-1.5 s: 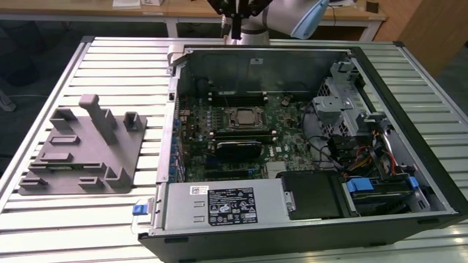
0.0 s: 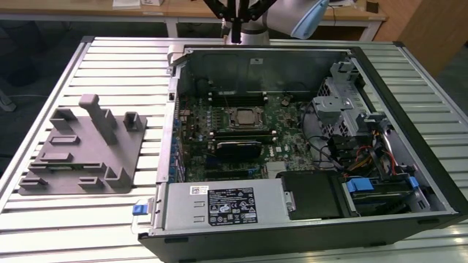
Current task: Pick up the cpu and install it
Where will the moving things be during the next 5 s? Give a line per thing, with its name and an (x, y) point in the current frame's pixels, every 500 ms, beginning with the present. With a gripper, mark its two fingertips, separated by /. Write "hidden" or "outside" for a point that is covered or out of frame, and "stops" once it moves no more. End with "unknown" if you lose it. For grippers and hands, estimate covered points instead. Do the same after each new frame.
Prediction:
gripper: (235, 41)/(235, 41) (235, 42)/(235, 42) (235, 46)/(235, 46) (235, 50)/(234, 50) (235, 54)/(234, 54) (236, 58)/(235, 58) (237, 60)/(236, 60) (237, 64)/(236, 64) (236, 69)/(236, 68) (236, 72)/(236, 72) (236, 73)/(236, 73)

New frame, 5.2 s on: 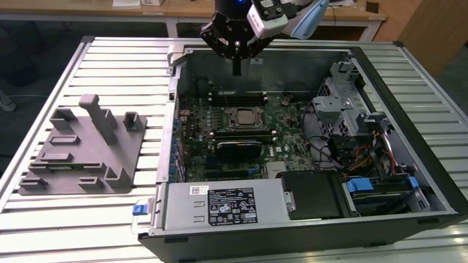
gripper: (236, 73)/(236, 73) (236, 75)/(236, 75) (236, 79)/(235, 79) (236, 81)/(235, 81) (235, 84)/(235, 84) (237, 86)/(236, 86) (238, 87)/(238, 87) (240, 89)/(240, 89) (241, 92)/(241, 92) (241, 95)/(241, 95) (241, 96)/(241, 96)

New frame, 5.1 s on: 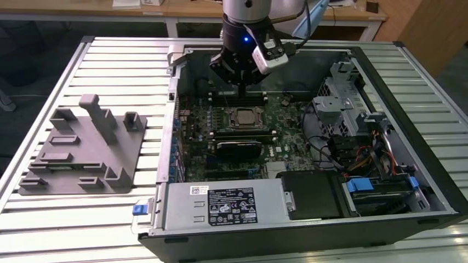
gripper: (241, 96)/(241, 96) (240, 96)/(240, 96) (239, 98)/(239, 98) (238, 100)/(238, 100) (238, 103)/(238, 103) (238, 104)/(238, 104) (238, 104)/(237, 104) (237, 107)/(237, 107) (237, 108)/(237, 108) stops

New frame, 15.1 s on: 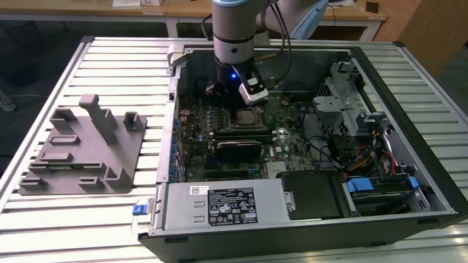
gripper: (233, 118)/(232, 118) (233, 116)/(233, 116) (233, 112)/(233, 112) (233, 110)/(233, 110) (233, 110)/(233, 110) (236, 110)/(236, 110) (241, 109)/(241, 109) (247, 109)/(246, 109) stops

